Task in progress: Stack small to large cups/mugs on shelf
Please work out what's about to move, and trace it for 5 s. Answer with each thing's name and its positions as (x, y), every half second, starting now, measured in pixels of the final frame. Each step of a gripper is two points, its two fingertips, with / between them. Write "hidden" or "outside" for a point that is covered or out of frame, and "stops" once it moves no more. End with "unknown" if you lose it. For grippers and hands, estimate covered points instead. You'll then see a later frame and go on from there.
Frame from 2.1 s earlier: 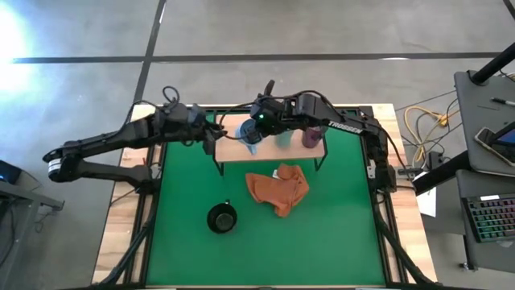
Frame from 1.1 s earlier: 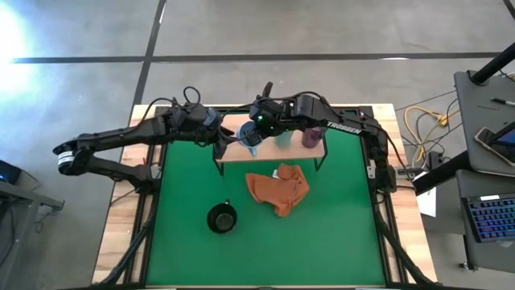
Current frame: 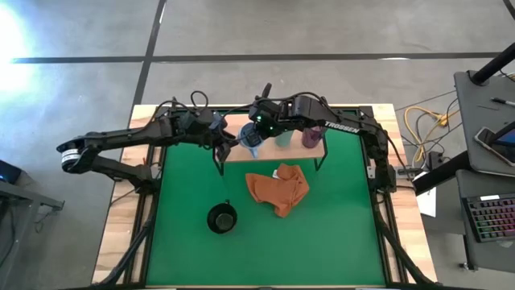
robot's left gripper: (236, 137)/(239, 141) (237, 136)/(240, 141) (237, 136)/(240, 140) (237, 136)/(240, 140) (237, 137)/(239, 141) (236, 134)/(239, 139) (243, 133)/(246, 137) (239, 135)/(241, 140) (200, 150)/(204, 153) (194, 170)/(197, 174) (198, 174)/(201, 177)
robot's right gripper: (259, 131)/(260, 130) (259, 131)/(260, 130) (258, 132)/(260, 130) (257, 132)/(262, 129) (255, 128)/(259, 126) (254, 117)/(258, 114) (255, 116)/(259, 113) (258, 117)/(263, 114) (259, 117)/(263, 113) (261, 140)/(265, 137) (264, 167)/(266, 164)

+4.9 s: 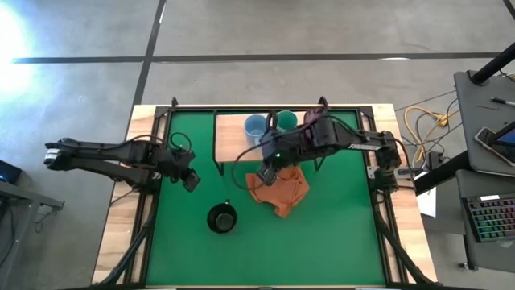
black mug: (222, 218) (222, 218) (222, 218) (222, 219) (223, 232) (223, 233) (233, 237) (237, 238) (238, 231) stops
robot's left gripper: (197, 173)/(200, 177) (207, 186)/(210, 189) (215, 189)/(217, 193) (223, 199)/(224, 203) (215, 217)/(217, 222) (209, 226)/(210, 230) (217, 231)/(218, 235) (216, 242)/(216, 246) (221, 217)/(222, 222) (221, 220)/(222, 224) (225, 226)/(226, 231)
robot's right gripper: (264, 162)/(266, 159) (265, 191)/(265, 191) (240, 208)/(240, 208) (244, 222)/(244, 222) (246, 223)/(246, 223) (243, 228)/(243, 228) (245, 229)/(245, 229) (252, 238)/(252, 238) (255, 243)/(255, 243) (257, 235)/(257, 235) (253, 223)/(253, 223)

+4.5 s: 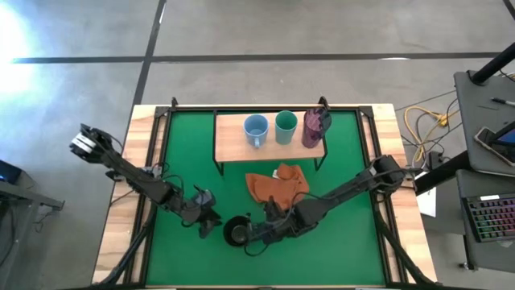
robot's left gripper: (221, 220)/(222, 224) (225, 226)/(226, 231) (224, 231)/(225, 235) (219, 213)/(221, 217) (230, 195)/(232, 200) (239, 196)/(241, 201) (242, 209)/(243, 214) (229, 216)/(230, 221) (227, 222)/(227, 227) (230, 212)/(231, 217) (230, 210)/(230, 215)
robot's right gripper: (257, 235)/(257, 235) (253, 223)/(253, 223) (249, 205)/(249, 205) (256, 215)/(256, 215) (251, 234)/(251, 234) (254, 250)/(254, 250) (254, 249)/(254, 249) (250, 236)/(250, 236) (244, 215)/(244, 215) (262, 233)/(262, 233) (254, 244)/(254, 244)

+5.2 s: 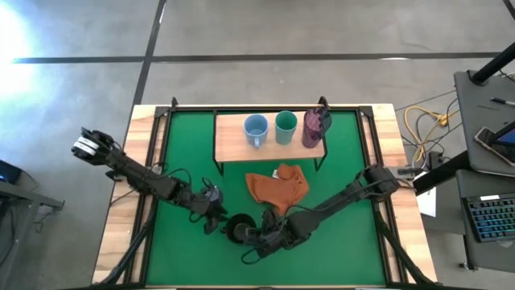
black mug: (240, 229) (235, 221) (236, 217) (237, 214) (237, 214) (237, 214) (237, 214) (237, 214) (237, 215) (233, 219) (230, 184)
robot's left gripper: (228, 214)/(229, 220) (224, 224)/(225, 229) (226, 222)/(227, 227) (226, 222)/(227, 227) (219, 213)/(221, 217) (212, 192)/(215, 196) (220, 200)/(225, 206) (224, 200)/(229, 205) (224, 208)/(229, 213) (226, 210)/(227, 210) (224, 180)/(224, 180)
robot's right gripper: (254, 240)/(254, 240) (248, 215)/(248, 215) (250, 209)/(250, 209) (251, 205)/(252, 205) (252, 204)/(258, 204) (259, 202)/(270, 200) (280, 198)/(292, 195) (283, 201)/(296, 199) stops

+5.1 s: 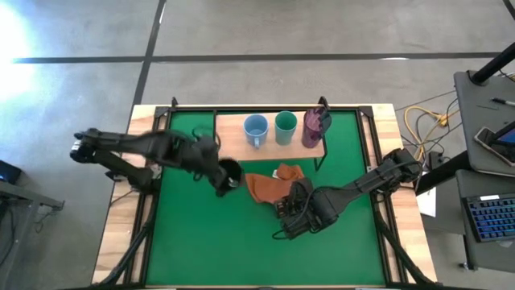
black mug: (229, 175) (225, 140) (227, 133) (225, 128) (226, 132) stops
robot's left gripper: (220, 167)/(220, 167) (213, 132)/(213, 132) (216, 126)/(216, 126) (211, 123)/(212, 123) (212, 127)/(213, 127) (214, 129)/(214, 129) (213, 127)/(220, 128) (192, 119)/(196, 121) (175, 158)/(168, 166) (162, 156)/(157, 163) (175, 155)/(172, 161)
robot's right gripper: (285, 198)/(298, 195) (291, 185)/(304, 184) (293, 173)/(306, 172) (294, 171)/(307, 168) (294, 170)/(307, 166) (294, 170)/(307, 166) (294, 171)/(307, 166) (296, 146)/(309, 140) (254, 187)/(255, 169) (297, 141)/(296, 128) (327, 162)/(323, 149)

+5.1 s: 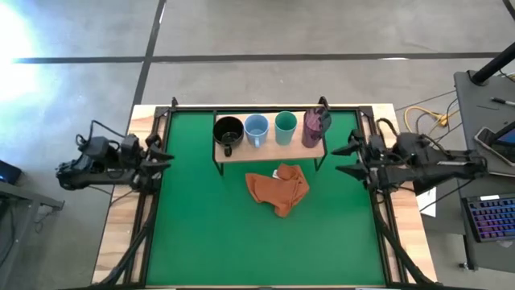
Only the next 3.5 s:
robot's left gripper: (179, 157)/(176, 164) (198, 166)/(197, 172) (204, 160)/(205, 166) stops
robot's right gripper: (333, 165)/(329, 152) (345, 183)/(338, 171) (331, 187)/(326, 176) (327, 187)/(323, 176) stops

